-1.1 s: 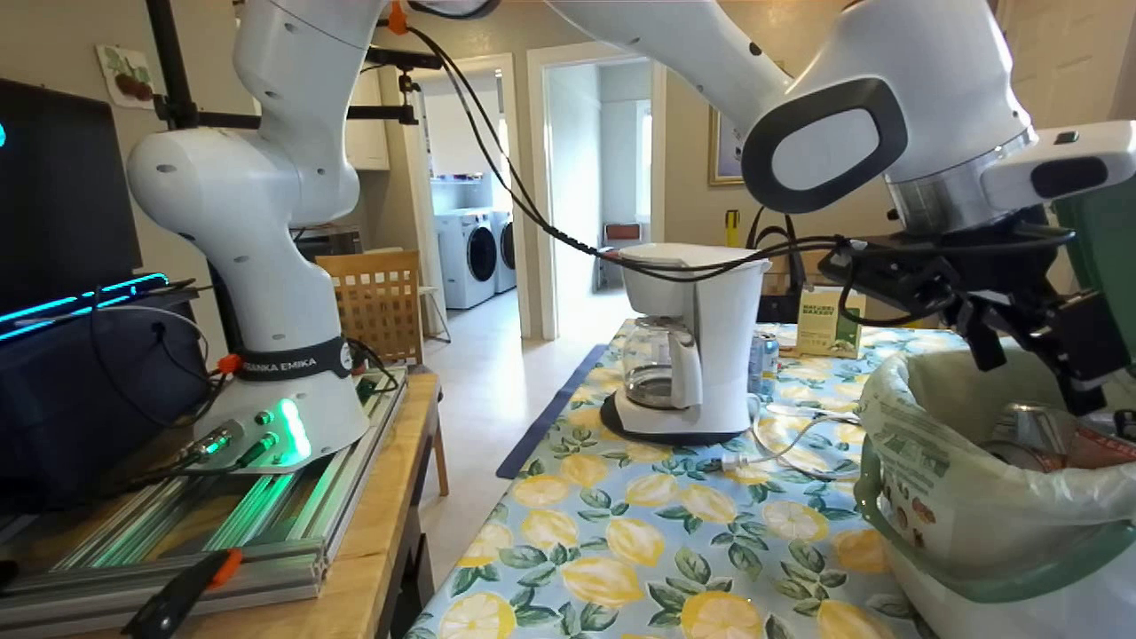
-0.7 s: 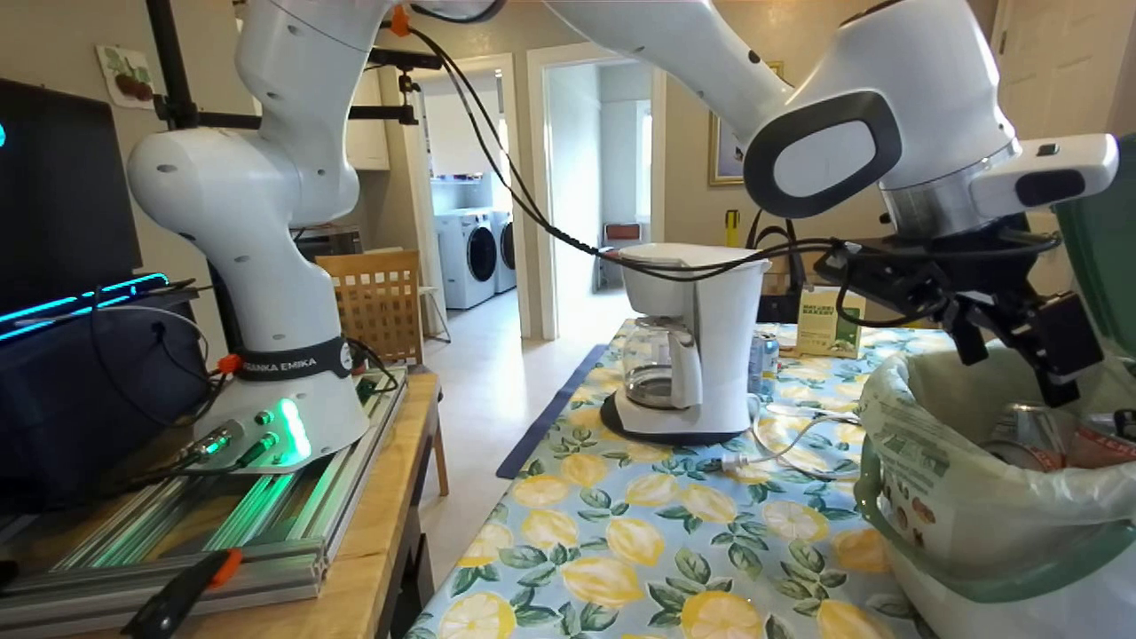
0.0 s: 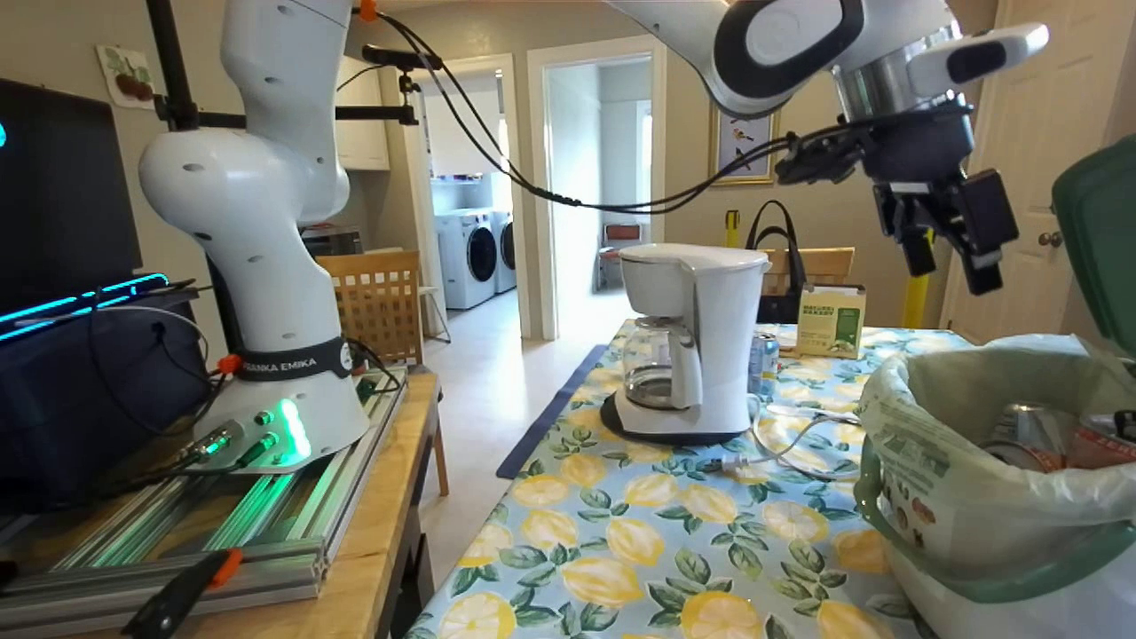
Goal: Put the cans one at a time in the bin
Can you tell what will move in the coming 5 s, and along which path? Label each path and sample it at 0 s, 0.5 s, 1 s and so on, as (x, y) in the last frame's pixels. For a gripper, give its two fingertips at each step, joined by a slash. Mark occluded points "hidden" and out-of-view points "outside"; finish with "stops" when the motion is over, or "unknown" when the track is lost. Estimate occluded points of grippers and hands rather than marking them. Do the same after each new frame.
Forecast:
green bin lid: (1108, 245) (1108, 245) (1108, 245) (1108, 245) (1108, 245) (1108, 245) (1107, 246) (1105, 247) (1098, 253) (1067, 308) (1026, 408)
gripper: (984, 289)/(926, 273) (1011, 155)/(957, 177) (1092, 63)/(1010, 114) (1127, 44)/(1029, 102) outside/(1081, 78) outside outside outside outside/(1113, 153) outside/(1044, 200) (1045, 251)/(954, 234)

